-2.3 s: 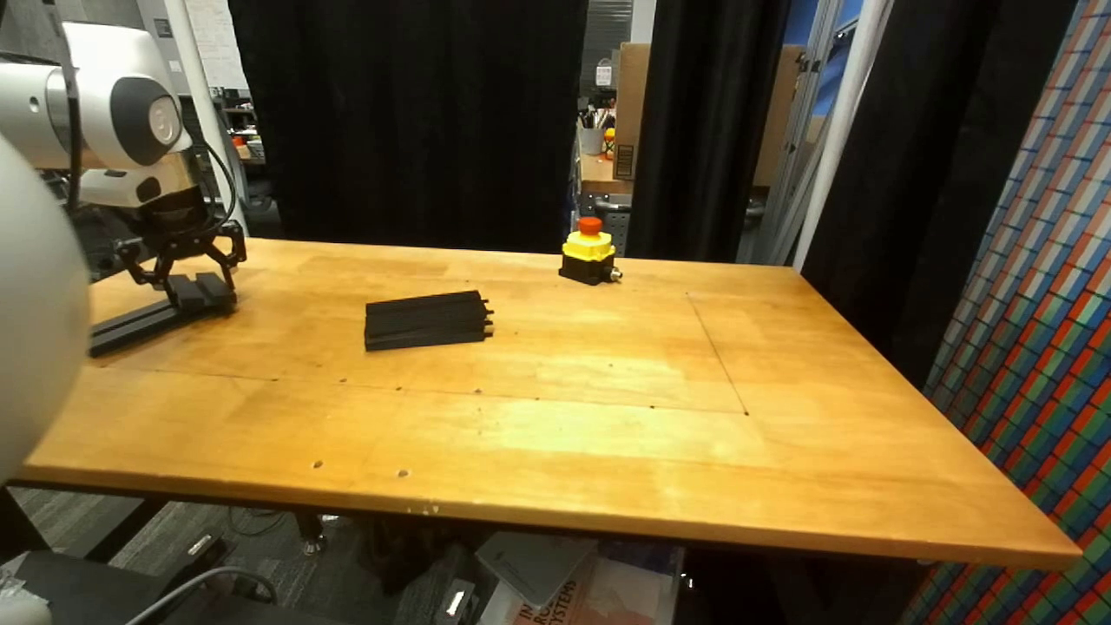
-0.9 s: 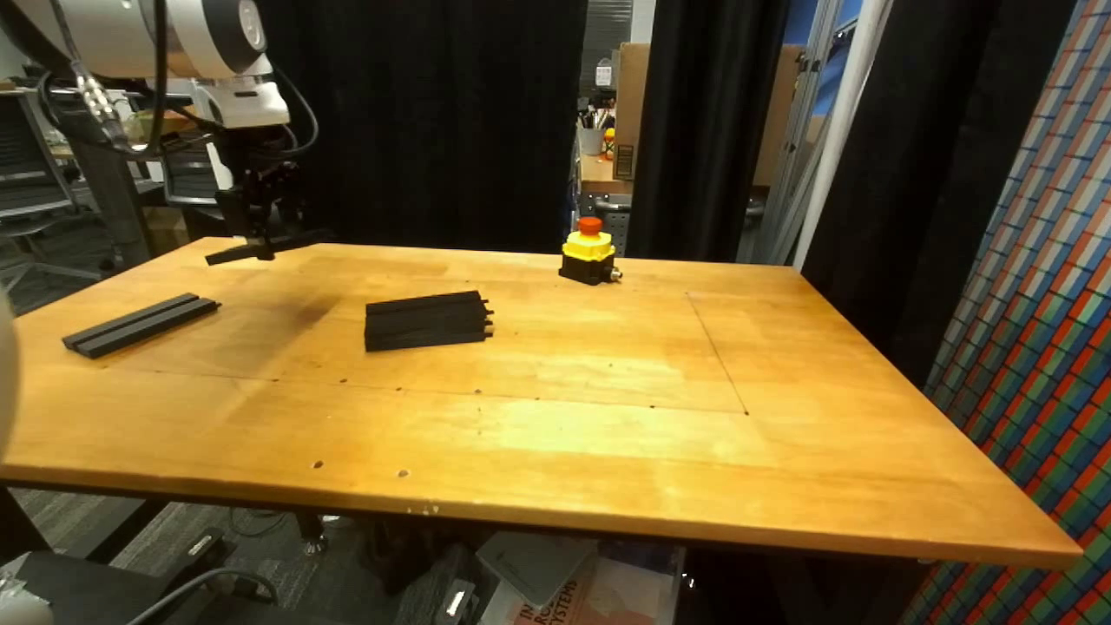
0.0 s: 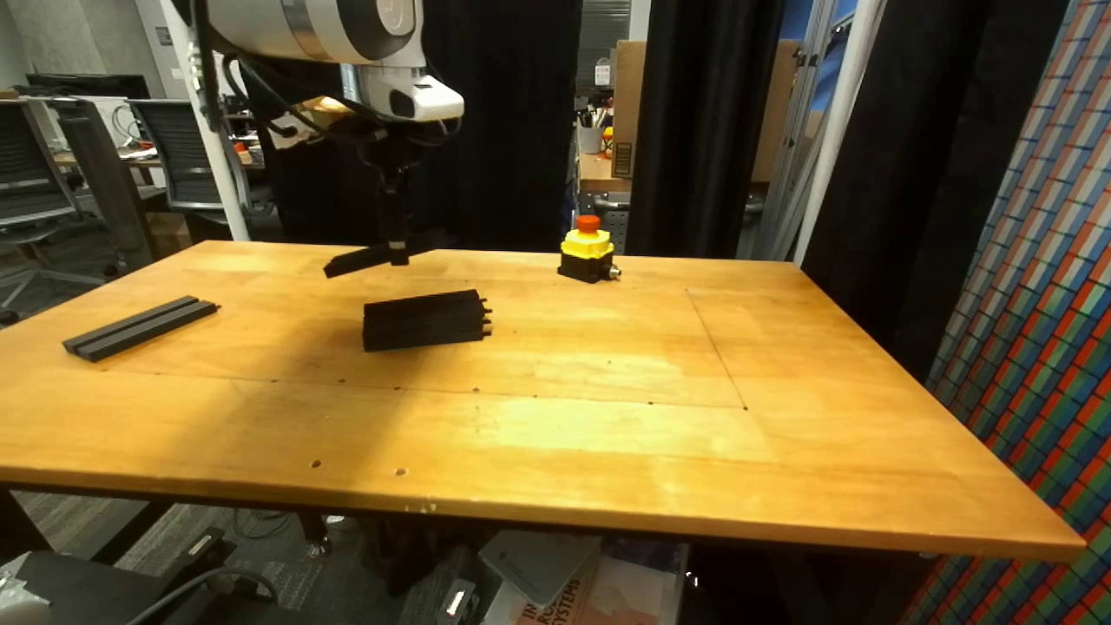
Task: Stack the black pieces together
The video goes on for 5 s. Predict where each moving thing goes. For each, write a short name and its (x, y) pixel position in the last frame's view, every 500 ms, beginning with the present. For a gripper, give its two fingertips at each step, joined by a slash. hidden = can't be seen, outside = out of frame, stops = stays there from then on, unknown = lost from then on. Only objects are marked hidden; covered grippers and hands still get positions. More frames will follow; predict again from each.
black track piece: (389, 254) (402, 268) (412, 283) (416, 291) (422, 291) (420, 295) stops
gripper: (404, 264)/(405, 244) (426, 280)/(421, 260) (427, 295)/(421, 274) (434, 304)/(427, 282) (439, 304)/(432, 280) (438, 309)/(431, 285) (436, 312)/(430, 287) (437, 312)/(431, 284) (436, 309)/(429, 277) (393, 281)/(386, 252) (271, 275)/(246, 251)

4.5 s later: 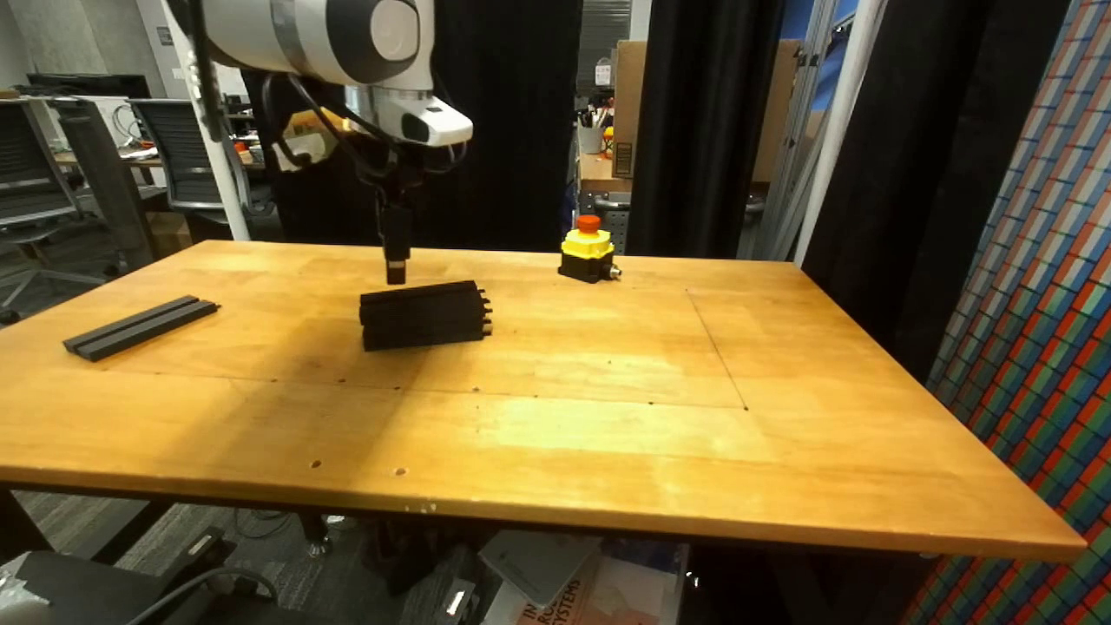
black track piece: (141, 326) (141, 326) (141, 326) (141, 326) (141, 326) (141, 326) (141, 326) (146, 325) (166, 318) (236, 281) (299, 257)
gripper: (399, 283)/(392, 253) (280, 274)/(255, 251) (191, 282)/(146, 268) (164, 298)/(112, 286) (163, 318)/(113, 306) (171, 317)/(122, 306) (180, 321)/(132, 311) (181, 325)/(144, 317) (197, 318)/(162, 310) (264, 283)/(236, 273) (330, 257)/(308, 244)

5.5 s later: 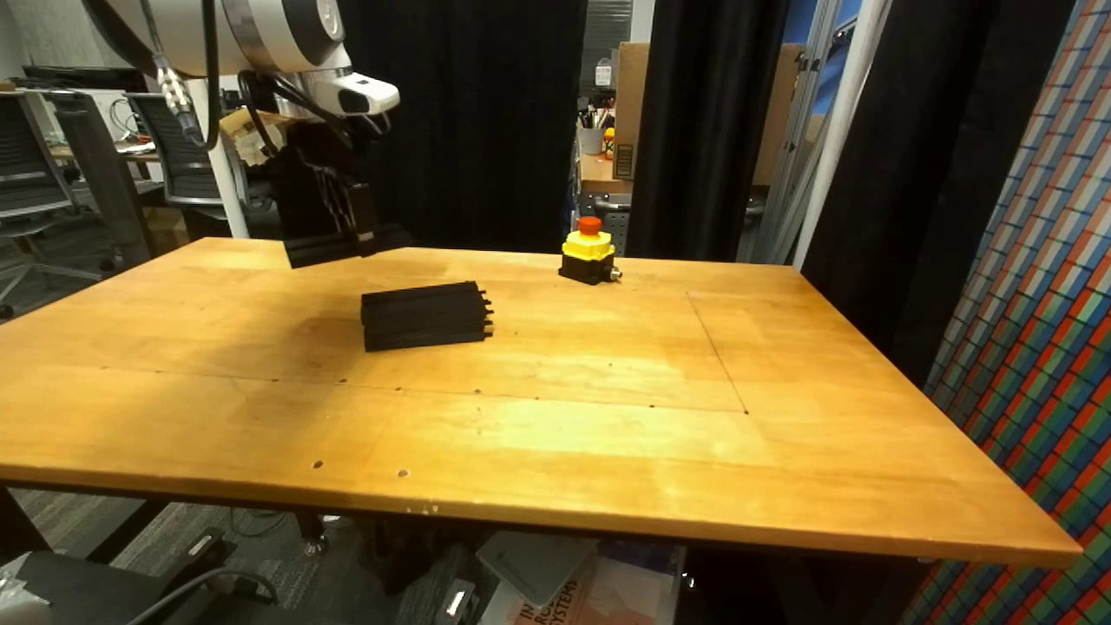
black track piece: (351, 245) (392, 258) (411, 276) (413, 286) stops
gripper: (371, 254)/(354, 239) (410, 268)/(397, 251) (430, 286)/(418, 269) (431, 301)/(419, 284) stops

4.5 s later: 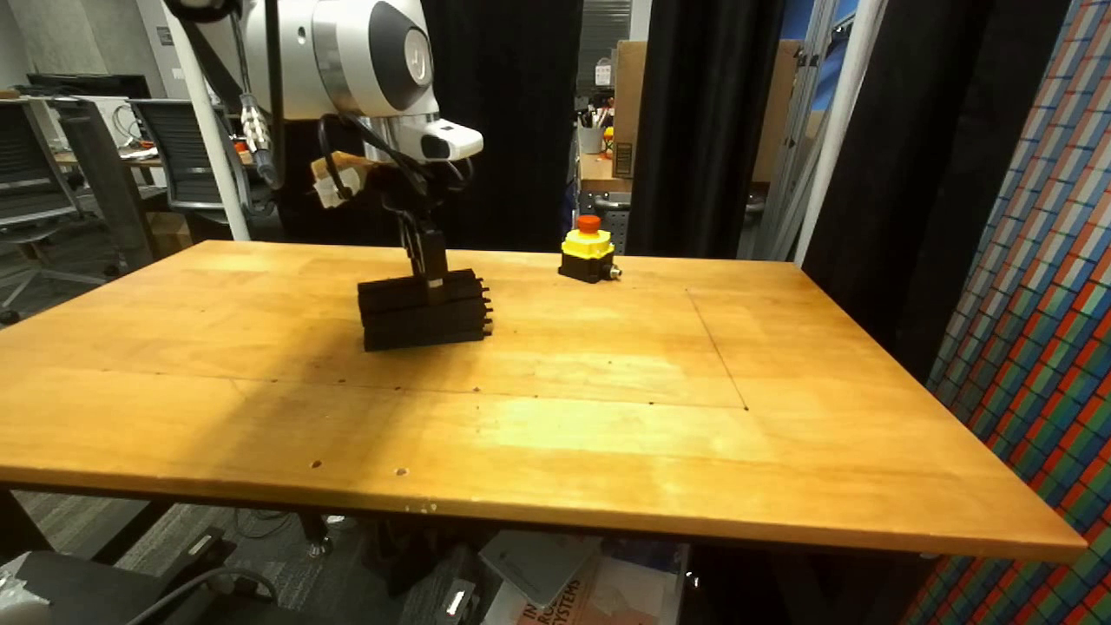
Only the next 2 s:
gripper: (439, 302)/(425, 284) (439, 302)/(424, 283) (436, 292)/(416, 272) (376, 227)/(342, 223) (288, 134)/(222, 153)

